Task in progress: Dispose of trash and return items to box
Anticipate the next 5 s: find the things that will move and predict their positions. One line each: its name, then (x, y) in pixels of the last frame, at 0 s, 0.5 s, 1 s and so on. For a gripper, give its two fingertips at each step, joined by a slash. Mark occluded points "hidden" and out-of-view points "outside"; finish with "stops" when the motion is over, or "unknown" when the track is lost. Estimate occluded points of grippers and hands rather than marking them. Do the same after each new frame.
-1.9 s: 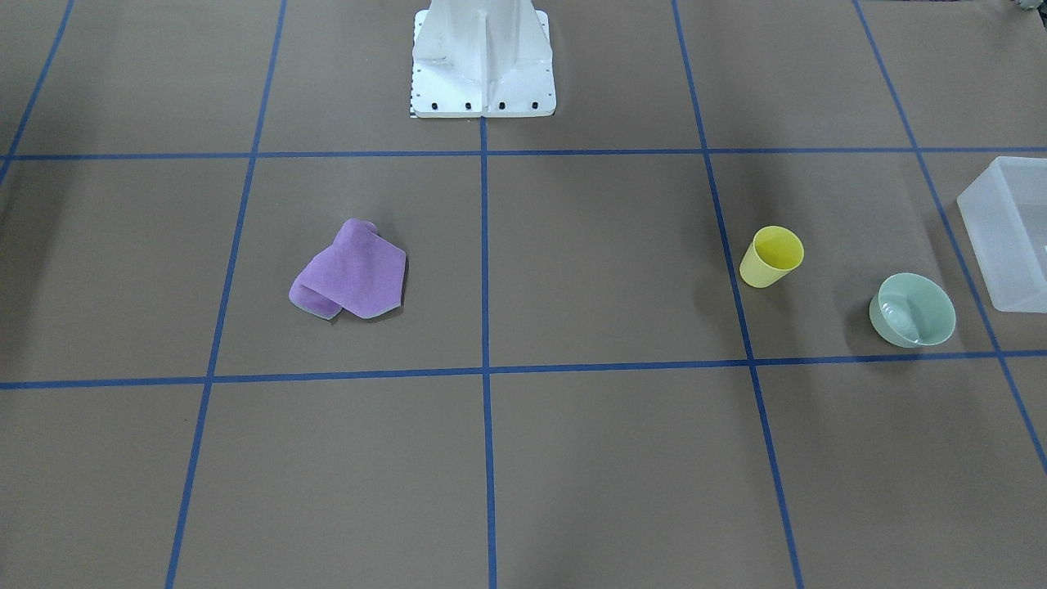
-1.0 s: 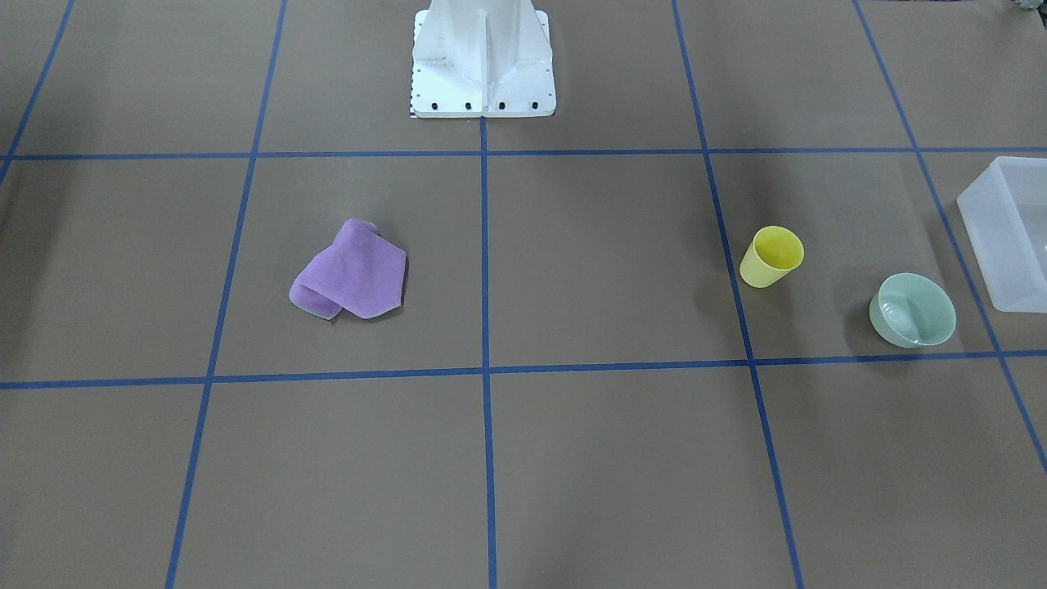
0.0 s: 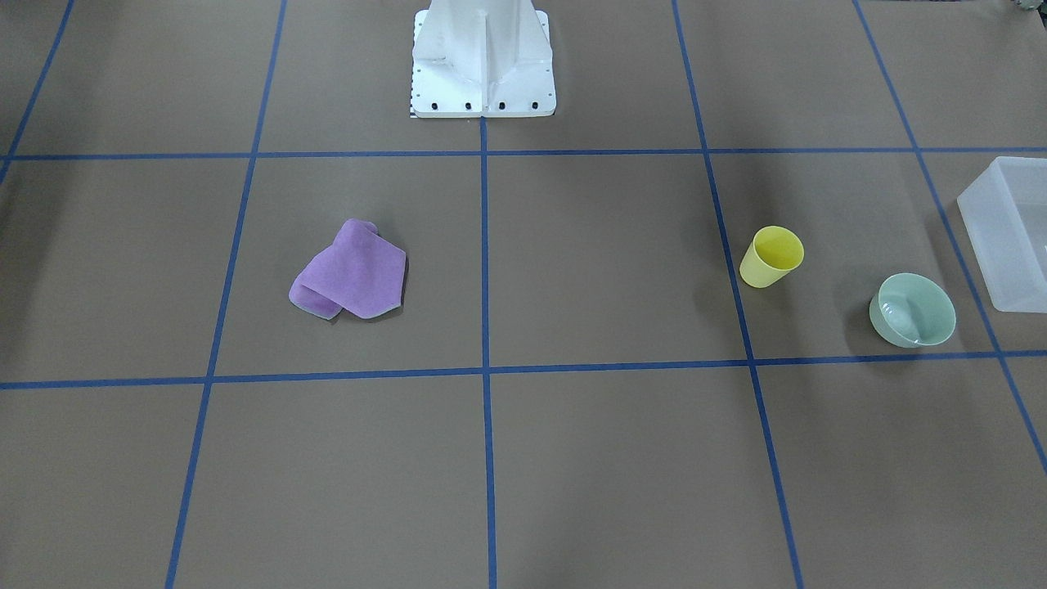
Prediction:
pale green bowl: (913, 311) (913, 311) (913, 311) (913, 311) (913, 311) (913, 311) (906, 309) (899, 308) (892, 306) (993, 279) hidden
robot's left gripper: outside outside outside outside/(1003, 266) (1021, 307)/(961, 297) (988, 333)/(930, 322) (966, 334)/(921, 325) (933, 329)/(925, 327) (928, 315)/(925, 314) (1043, 299)/(1041, 299) outside

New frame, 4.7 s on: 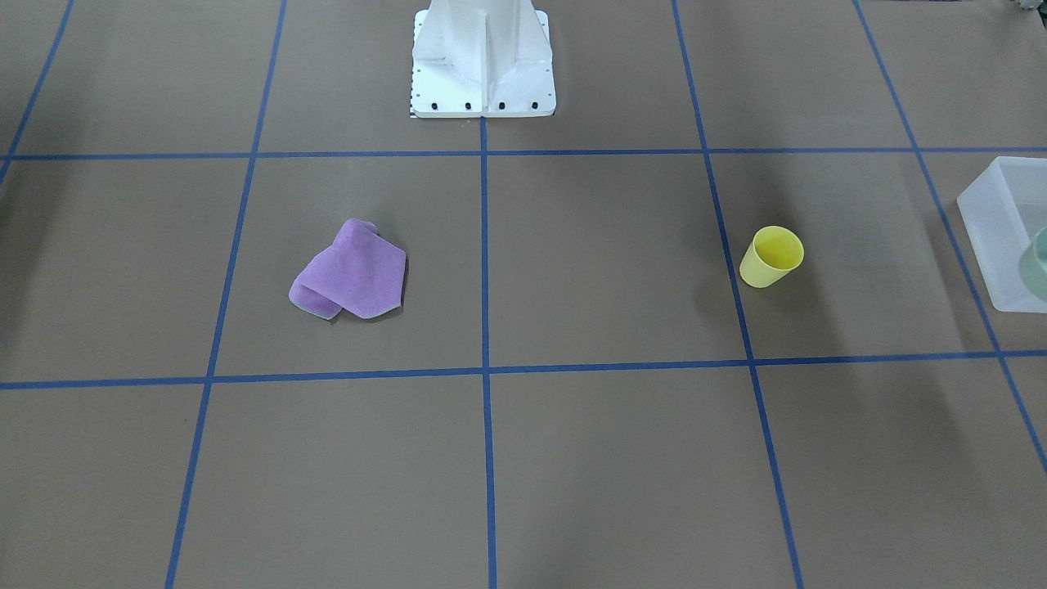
robot's left gripper: outside outside outside outside outside outside outside outside outside (965, 259)/(905, 252) (872, 230)/(812, 224)

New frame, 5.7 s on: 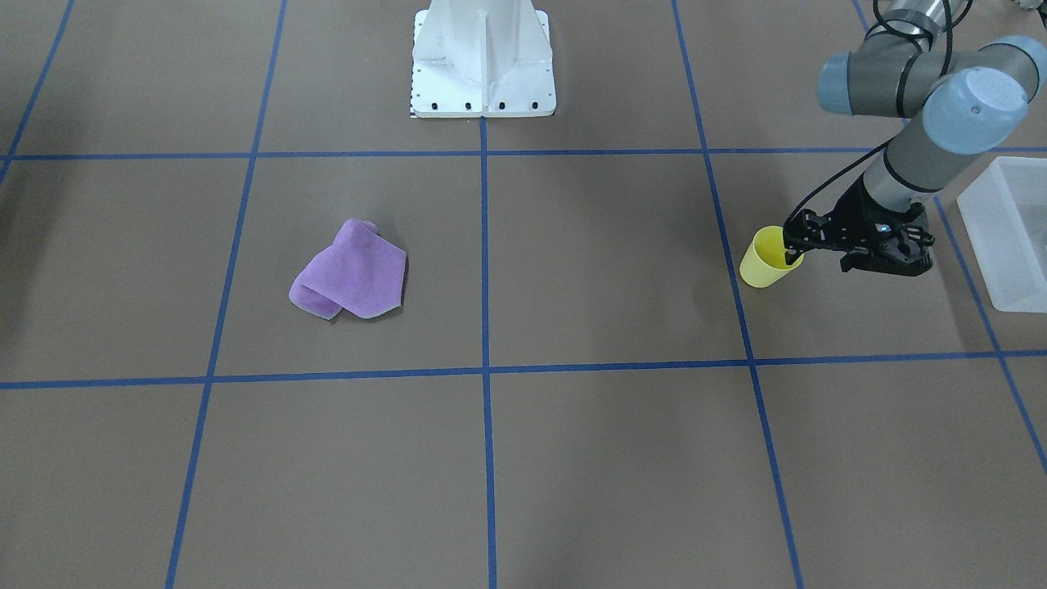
yellow cup: (770, 257) (770, 257) (813, 253) (861, 249) (909, 245) hidden hidden hidden hidden (1042, 256) (1042, 255)
robot's left gripper: (837, 266)/(786, 258) (819, 262)/(775, 254) (798, 257)/(779, 254) (799, 245)/(797, 245) (943, 252)/(941, 252) outside outside outside outside outside outside

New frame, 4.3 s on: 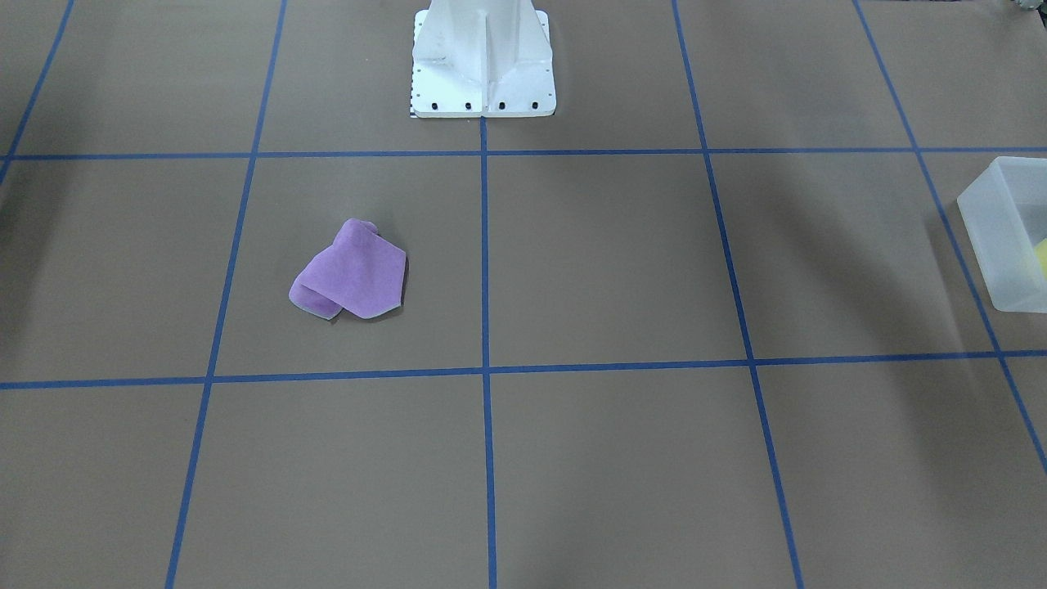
purple cloth: (350, 273) (350, 273) (350, 273) (350, 273) (350, 273) (350, 273) (350, 273) (350, 273) (350, 273) (350, 273) (298, 269)
robot's left gripper: outside outside outside outside outside (1044, 257)/(983, 240) (1035, 258)/(975, 242) (1045, 258)/(983, 244) outside/(989, 221) outside/(989, 214) outside/(989, 213)
robot's right gripper: outside outside outside outside outside (78, 275)/(26, 278) (242, 226)/(191, 230) (347, 207)/(302, 197) (362, 222)/(323, 206) (374, 241)/(338, 225) (356, 237)/(354, 236)

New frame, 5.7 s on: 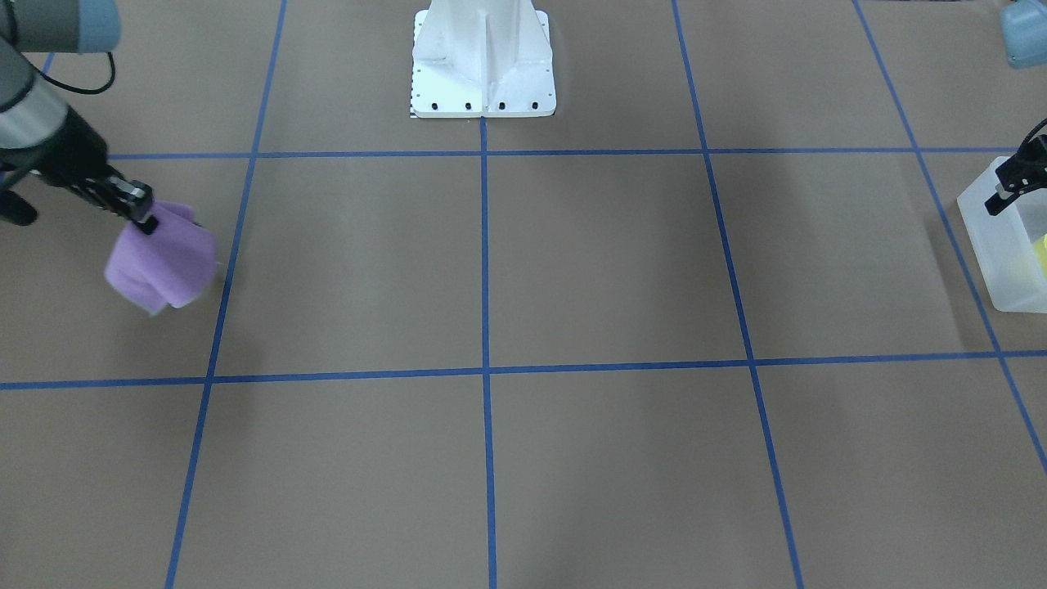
robot's left gripper: outside/(988, 214) outside/(989, 215) outside/(988, 217) outside/(990, 224) outside/(990, 229) outside/(1011, 235) outside/(1040, 234) outside outside outside outside
robot's right gripper: (177, 222)/(175, 221) outside outside outside outside outside outside outside outside outside outside

